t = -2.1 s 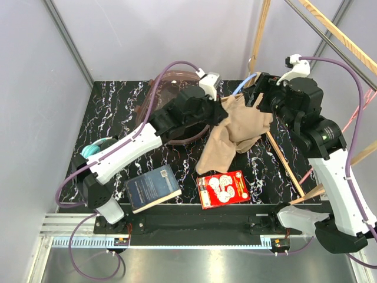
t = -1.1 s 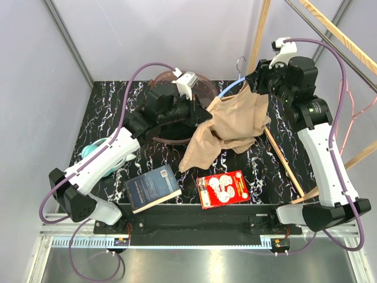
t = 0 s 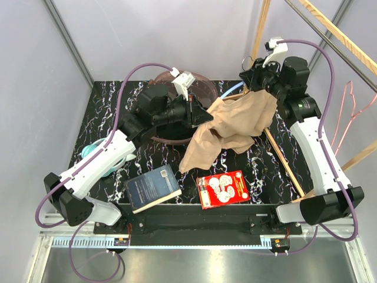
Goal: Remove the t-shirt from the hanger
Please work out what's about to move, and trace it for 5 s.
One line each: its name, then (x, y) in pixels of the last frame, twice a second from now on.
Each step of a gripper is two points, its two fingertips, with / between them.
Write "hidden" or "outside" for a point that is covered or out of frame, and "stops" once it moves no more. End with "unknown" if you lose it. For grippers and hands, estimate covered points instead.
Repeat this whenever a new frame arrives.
tan t-shirt: (230, 126) (230, 127) (232, 125) (235, 123) (235, 122) (231, 121) (225, 123) (224, 124) (229, 125) (235, 133) (239, 138)
blue hanger: (244, 93) (250, 96) (254, 96) (258, 97) (261, 98) (261, 97) (259, 96) (256, 93) (255, 90) (251, 85) (249, 81)
pink wire hanger: (349, 123) (346, 128) (345, 128) (344, 127) (344, 127) (347, 128) (350, 126) (353, 128) stops
robot's left gripper: (212, 116)/(213, 117) (211, 114)/(215, 115) (197, 116)/(206, 121) (194, 126)/(200, 129) (192, 122)/(192, 122) (190, 110)/(190, 110) (175, 112)/(175, 112) (168, 114)/(168, 114) (171, 120)/(171, 120) (210, 100)/(210, 100) (240, 92)/(240, 92)
robot's right gripper: (241, 74)/(243, 74) (251, 76)/(251, 76) (261, 75)/(261, 75) (264, 76)/(264, 76) (270, 79)/(270, 79) (272, 76)/(272, 76) (278, 78)/(278, 78) (283, 77)/(283, 77) (284, 77)/(284, 77) (273, 73)/(273, 73) (277, 61)/(277, 61)

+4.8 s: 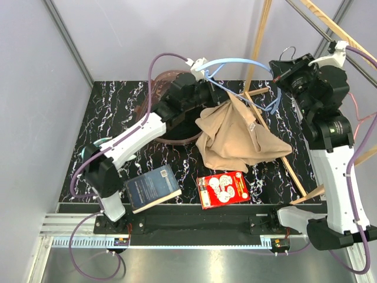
blue hanger: (249, 80) (250, 84) (245, 103) (240, 118) (234, 126) (232, 126) (216, 113) (203, 97) (217, 87) (249, 64) (284, 52)
pink wire hanger: (357, 127) (352, 130) (351, 134) (345, 132) (343, 131) (343, 132) stops
robot's left gripper: (232, 96)/(232, 96) (239, 102)/(249, 101) (197, 109)/(211, 112) (175, 108)/(186, 115) (202, 128)/(217, 136) (205, 141)/(206, 142) (194, 140)/(195, 140) (179, 129)/(180, 129) (198, 118)/(199, 118) (216, 89)/(217, 89) (256, 79)/(257, 79)
robot's right gripper: (273, 63)/(273, 63) (278, 63)/(278, 63) (263, 76)/(263, 76) (250, 91)/(250, 91) (235, 100)/(235, 100) (233, 98)/(233, 98) (224, 97)/(239, 96) (219, 100)/(232, 102) (212, 104)/(220, 108) (244, 108)/(252, 110) (299, 111)/(299, 111)

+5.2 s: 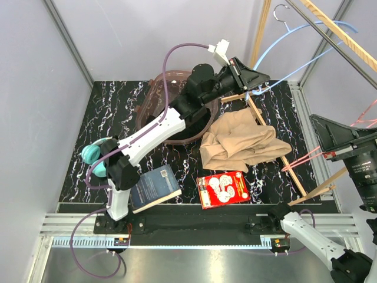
blue hanger: (296, 50) (307, 51) (314, 56) (314, 64) (302, 76) (306, 73) (307, 81) (306, 82) (300, 79) (296, 72) (300, 68)
robot's left gripper: (267, 76)/(268, 76) (273, 76)/(274, 76) (281, 80)/(281, 80) (280, 85)/(283, 85) (243, 89)/(253, 87) (174, 126)/(186, 129) (153, 149)/(164, 152) (154, 153)/(165, 156) stops
robot's right gripper: (311, 112)/(311, 112) (319, 117)/(319, 117) (323, 118)/(323, 118) (320, 118)/(320, 118) (283, 104)/(283, 104) (208, 120)/(216, 118) (215, 152)/(236, 151) (224, 139)/(240, 152) (234, 141)/(244, 158) (231, 148)/(237, 159) (239, 153)/(239, 153)

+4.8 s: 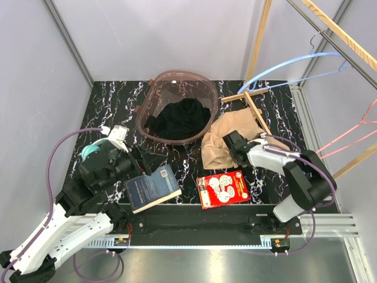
tan t-shirt: (240, 140) (244, 139) (246, 135) (231, 118) (224, 112) (201, 114) (187, 96) (184, 93) (187, 101) (189, 104) (191, 103)
blue hanger: (297, 68) (306, 68) (305, 67) (283, 69) (283, 67) (286, 69) (300, 70) (283, 68) (294, 72) (278, 59) (266, 64)
pink wire hanger: (345, 137) (350, 130) (351, 135) (352, 136) (345, 134) (345, 138) (345, 135) (348, 132) (345, 131) (345, 134) (345, 134)
wooden clothes rack: (307, 100) (307, 100) (305, 102) (299, 101) stops
robot's left gripper: (155, 154)/(167, 156) (154, 154)/(166, 156) (153, 154)/(164, 156) (152, 154)/(164, 156) (151, 154)/(163, 156) (151, 154)/(163, 156) (141, 152)/(155, 155) (128, 154)/(143, 156) (128, 155)/(143, 157) (130, 157)/(146, 159) (128, 160)/(142, 161)
robot's right gripper: (236, 154)/(237, 154) (241, 141)/(241, 141) (243, 132)/(243, 132) (228, 113)/(228, 113) (221, 105)/(221, 105) (206, 104)/(206, 104) (182, 88)/(182, 88) (176, 77)/(176, 77) (189, 99)/(189, 99) (186, 102)/(198, 100) (171, 113)/(190, 106)

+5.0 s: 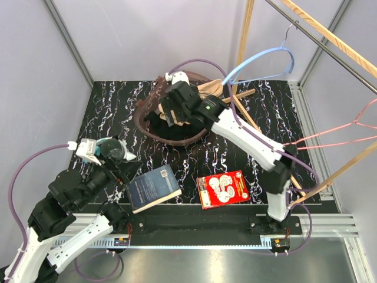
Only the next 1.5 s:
blue hanger: (265, 65) (278, 68) (272, 66) (276, 66)
robot's left gripper: (128, 160)/(142, 161) (130, 161)/(144, 162) (137, 163)/(150, 164) (161, 176)/(171, 177)
robot's right gripper: (172, 117)/(191, 109) (174, 167)/(190, 156) (186, 184)/(201, 174) (211, 178)/(224, 175)

